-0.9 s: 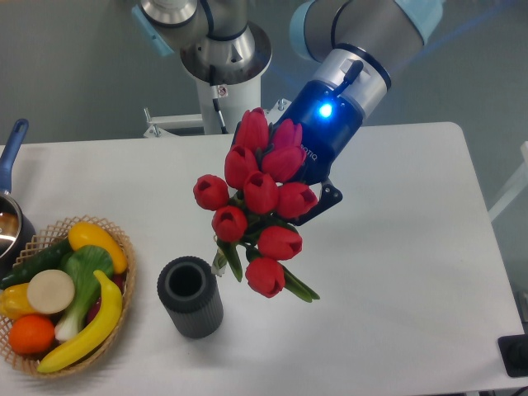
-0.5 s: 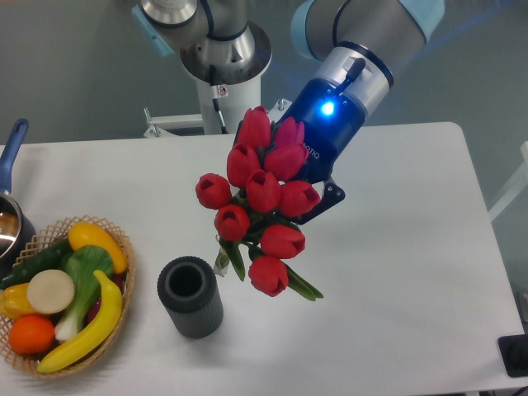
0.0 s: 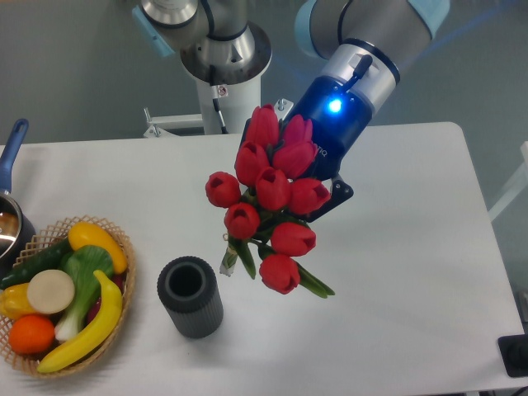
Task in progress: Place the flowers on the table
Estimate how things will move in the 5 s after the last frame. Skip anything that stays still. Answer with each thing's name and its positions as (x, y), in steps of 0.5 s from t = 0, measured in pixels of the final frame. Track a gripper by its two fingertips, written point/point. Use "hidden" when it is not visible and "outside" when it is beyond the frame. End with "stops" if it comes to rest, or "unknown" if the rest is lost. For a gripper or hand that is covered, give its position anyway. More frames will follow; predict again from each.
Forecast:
red tulip bouquet: (270, 200) (294, 203) (342, 218) (364, 229) (378, 239) (366, 245) (344, 257) (330, 257) (324, 252) stops
dark gray ribbed vase: (191, 297) (191, 297) (189, 298) (179, 302) (172, 306) (171, 311) stops
gripper: (263, 243)/(231, 219) (281, 242)/(249, 220) (345, 253)/(312, 238) (375, 256)/(343, 247) (393, 232)/(366, 229) (378, 230)/(353, 227) (355, 243)/(333, 239) (345, 243)/(319, 238) (365, 237)/(320, 229) (390, 232)/(345, 218) (408, 216)/(371, 192)

